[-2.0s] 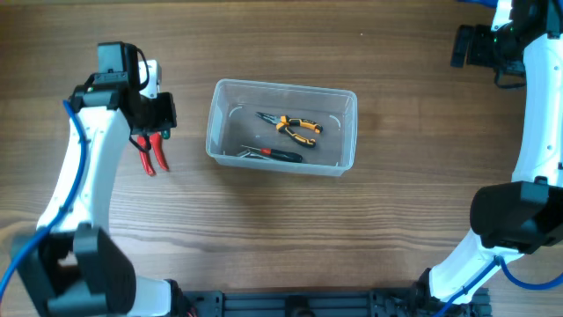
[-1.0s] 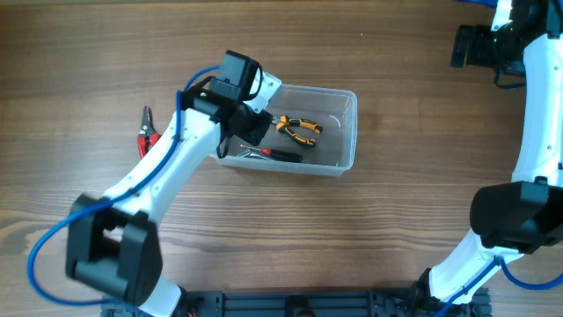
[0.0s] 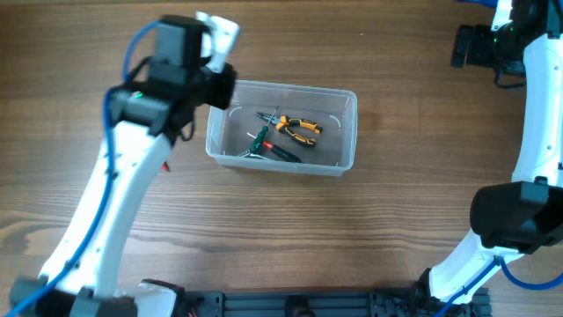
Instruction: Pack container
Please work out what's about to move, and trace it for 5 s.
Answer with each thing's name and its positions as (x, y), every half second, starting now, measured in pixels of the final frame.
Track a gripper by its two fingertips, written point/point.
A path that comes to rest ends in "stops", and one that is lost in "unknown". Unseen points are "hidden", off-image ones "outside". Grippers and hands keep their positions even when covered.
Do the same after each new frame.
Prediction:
green-handled screwdriver: (262, 134) (262, 134) (262, 134) (262, 134) (262, 134) (262, 134) (262, 134) (262, 134) (262, 134) (257, 133) (251, 127)
red-handled snips: (150, 143) (150, 143) (150, 143) (150, 143) (148, 140) (143, 136) (163, 132) (219, 130) (275, 128) (295, 133) (292, 135)
robot's left gripper: (224, 68)/(232, 72) (134, 111)/(146, 108) (136, 142)/(153, 136) (146, 140)/(159, 132) (156, 160)/(168, 153) (164, 155)/(165, 154) (135, 118)/(136, 118) (212, 96)/(213, 96) (282, 124)/(283, 125) (276, 142)/(280, 151) (268, 95)/(283, 115)

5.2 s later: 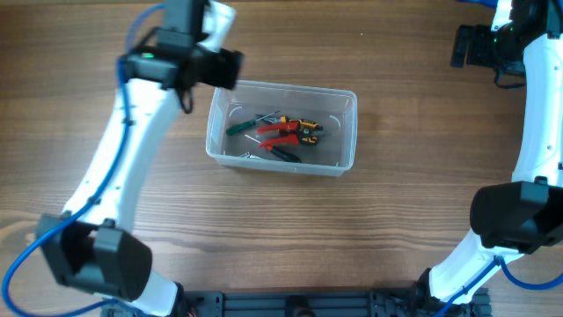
robot's left gripper: (193, 49)/(236, 64) (136, 56)/(185, 52) (136, 56)/(185, 52) (136, 56)/(185, 52) (136, 56)/(185, 52) (136, 56)/(185, 52) (136, 56)/(185, 52) (136, 56)/(185, 52) (136, 56)/(185, 52) (136, 56)/(185, 52) (122, 50)/(175, 48)
robot's right gripper: (456, 57)/(507, 64) (456, 57)/(507, 64) (456, 57)/(507, 64) (499, 42)/outside (539, 84)/outside (454, 126)/(519, 123) (419, 155)/(468, 152) (402, 160)/(447, 153) (386, 170)/(432, 157) stops

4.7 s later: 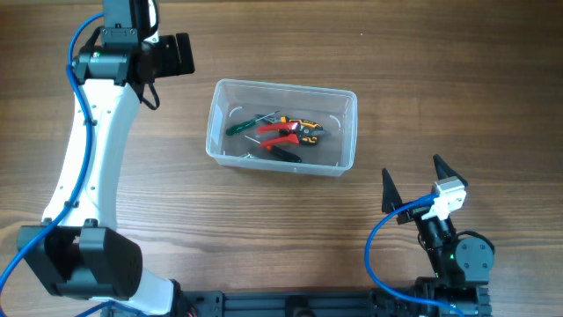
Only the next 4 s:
robot's left gripper: (136, 56)/(185, 52) (75, 42)/(143, 38) (33, 172)/(113, 165) (122, 174)/(173, 169) (135, 181)/(183, 177) (145, 182)/(191, 179) (143, 184)/(189, 181) stops

